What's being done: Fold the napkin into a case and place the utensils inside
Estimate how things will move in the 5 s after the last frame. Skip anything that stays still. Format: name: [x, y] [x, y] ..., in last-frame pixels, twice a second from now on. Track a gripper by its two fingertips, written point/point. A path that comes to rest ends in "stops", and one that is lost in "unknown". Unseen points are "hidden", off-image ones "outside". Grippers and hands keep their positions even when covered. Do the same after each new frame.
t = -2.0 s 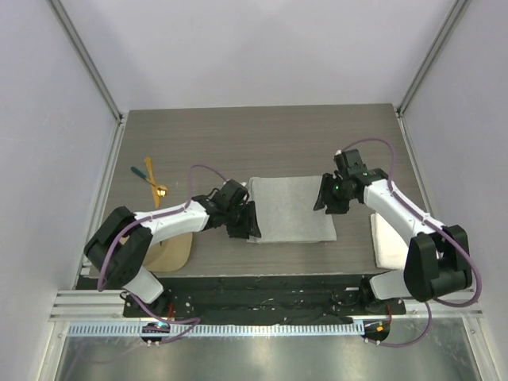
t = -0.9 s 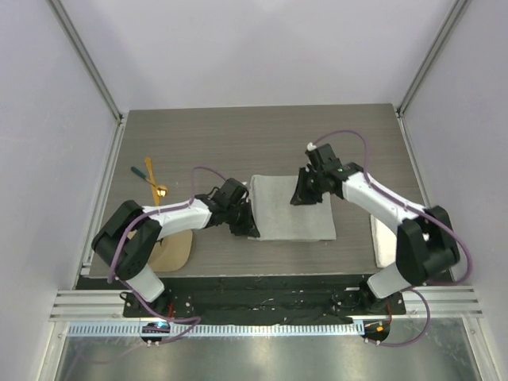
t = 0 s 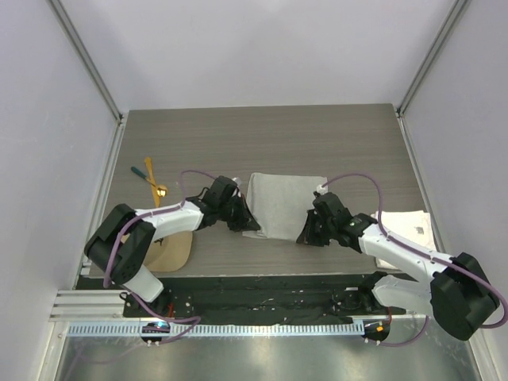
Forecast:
grey cloth napkin: [287, 208] [287, 203] [286, 198] [286, 194] [286, 194] [287, 194] [287, 194] [287, 194] [286, 194] stops
robot's left gripper: [259, 228]/[259, 228] [258, 229]/[258, 229] [266, 220]/[266, 220] [274, 208]/[274, 208] [269, 215]/[269, 215] [268, 213]/[268, 213] [269, 213]/[269, 213] [268, 213]/[268, 213] [262, 216]/[267, 210] [251, 220]/[251, 220] [251, 226]/[251, 226]
robot's right gripper: [299, 240]/[299, 240] [310, 243]/[310, 243] [318, 204]/[318, 204] [299, 228]/[299, 228] [274, 211]/[282, 207] [270, 229]/[278, 221] [268, 223]/[280, 211] [267, 223]/[279, 212] [271, 215]/[272, 215] [269, 213]/[269, 213] [269, 213]/[269, 213]

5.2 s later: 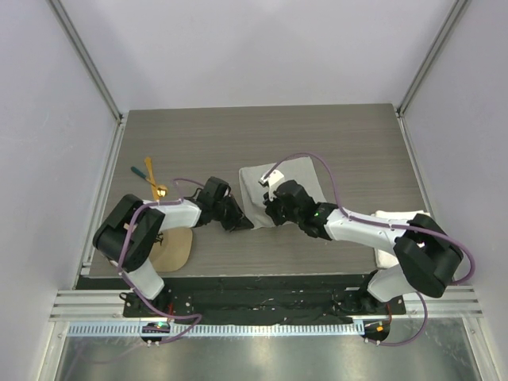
robot's left gripper: [252, 226]/[252, 225] [252, 225]/[252, 225] [247, 229]/[247, 229] [237, 218]/[244, 214] [240, 224]/[249, 218] [244, 222]/[250, 218] [249, 218]/[249, 217] [253, 214]/[253, 214] [251, 219]/[251, 219] [242, 223]/[250, 218] [244, 228]/[246, 227]
robot's right gripper: [267, 210]/[267, 210] [259, 211]/[259, 211] [254, 220]/[255, 219] [257, 219]/[271, 213] [307, 225]/[327, 235] [302, 219]/[314, 229] [307, 215]/[308, 216] [308, 212]/[314, 217] [312, 209]/[318, 213] [310, 211]/[323, 219] [315, 221]/[318, 223]

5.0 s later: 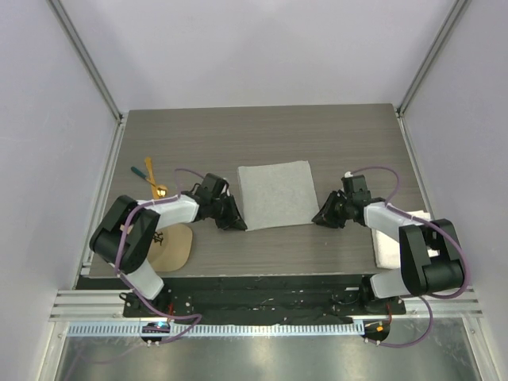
robot's left gripper: [243, 227]/[245, 227] [240, 205]/[244, 203] [245, 185]/[245, 184] [240, 182]/[243, 180] [256, 224]/[256, 224] [245, 218]/[252, 217] [241, 230]/[251, 226] [247, 229]/[257, 224] [248, 228]/[258, 223] [242, 220]/[251, 216] [232, 184]/[247, 177]
robot's right gripper: [314, 220]/[317, 222] [317, 199]/[331, 205] [306, 210]/[307, 211] [309, 211]/[311, 213] [310, 215]/[314, 216] [311, 211]/[320, 215] [318, 206]/[333, 214] [317, 212]/[331, 219] [317, 211]/[329, 217] [317, 210]/[329, 217] [321, 212]/[335, 220]

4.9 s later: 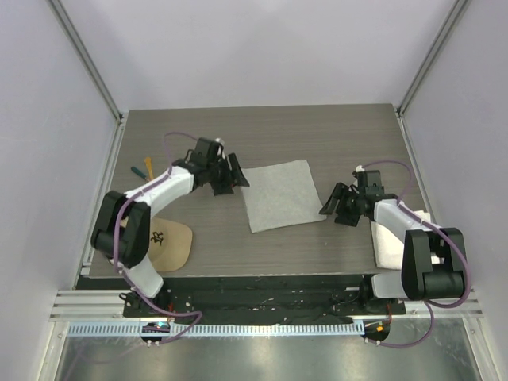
grey cloth napkin: [281, 196] [281, 196] [279, 194] [276, 192] [283, 191] [285, 191] [282, 197] [279, 203] stops
robot's left gripper: [233, 191]/[248, 185] [232, 182]/[247, 176] [237, 176]/[243, 174] [232, 194]/[233, 194] [246, 238]/[258, 232] [232, 214]/[245, 210] [229, 213]/[241, 210] [226, 212]/[241, 207] [231, 190]/[241, 184] [257, 212]/[257, 211] [247, 234]/[248, 234]
robot's right gripper: [321, 212]/[335, 220] [315, 217]/[329, 227] [306, 214]/[313, 221] [312, 194]/[315, 196] [315, 165]/[332, 172] [300, 181]/[305, 182] [292, 193]/[292, 193] [284, 200]/[284, 200] [286, 201]/[292, 200] [294, 207]/[298, 207] [295, 207]/[299, 207]

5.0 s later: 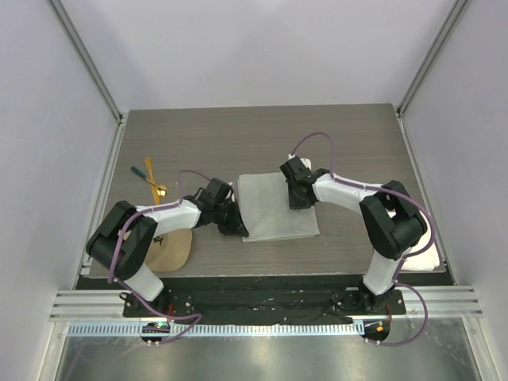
grey cloth napkin: [277, 206] [273, 204] [269, 202] [268, 202] [268, 202] [268, 202] [268, 202] [268, 202] [266, 203] [263, 204] [261, 205]
robot's left gripper: [247, 234]/[248, 234] [253, 236]/[259, 234] [212, 189]/[220, 183] [216, 199]/[223, 194] [222, 193]/[223, 192] [223, 192]/[223, 192] [223, 192]/[223, 192] [223, 192]/[223, 192] [220, 194]/[220, 194] [212, 190]/[212, 190] [228, 178]/[228, 178]
robot's right gripper: [295, 207]/[299, 207] [285, 192]/[292, 191] [272, 203]/[290, 196] [259, 224]/[275, 213] [249, 236]/[265, 223] [247, 248]/[260, 236] [254, 245]/[263, 236] [253, 245]/[261, 236] [256, 241]/[256, 241] [239, 247]/[239, 247] [252, 242]/[252, 242]

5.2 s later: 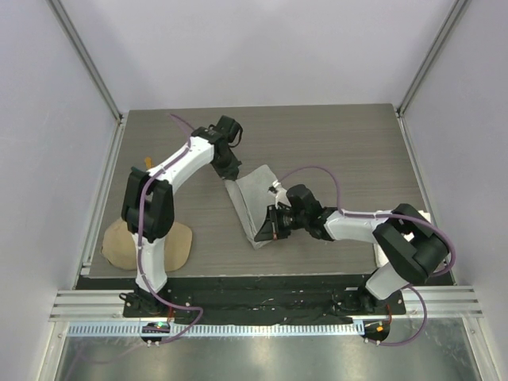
grey cloth napkin: [260, 206] [261, 204] [262, 203] [263, 203] [264, 203] [265, 203] [267, 202] stops
robot's left gripper: [234, 178]/[234, 178] [237, 176]/[237, 176] [241, 177]/[241, 177] [245, 177]/[245, 177] [248, 177]/[248, 177] [251, 177]/[251, 177] [252, 176]/[252, 176] [254, 173]/[254, 173] [259, 174]/[259, 174] [255, 161]/[274, 155] [270, 198]/[270, 198]
robot's right gripper: [256, 239]/[256, 239] [268, 230]/[268, 230] [273, 229]/[273, 229] [275, 229]/[275, 229] [276, 230]/[276, 230] stops

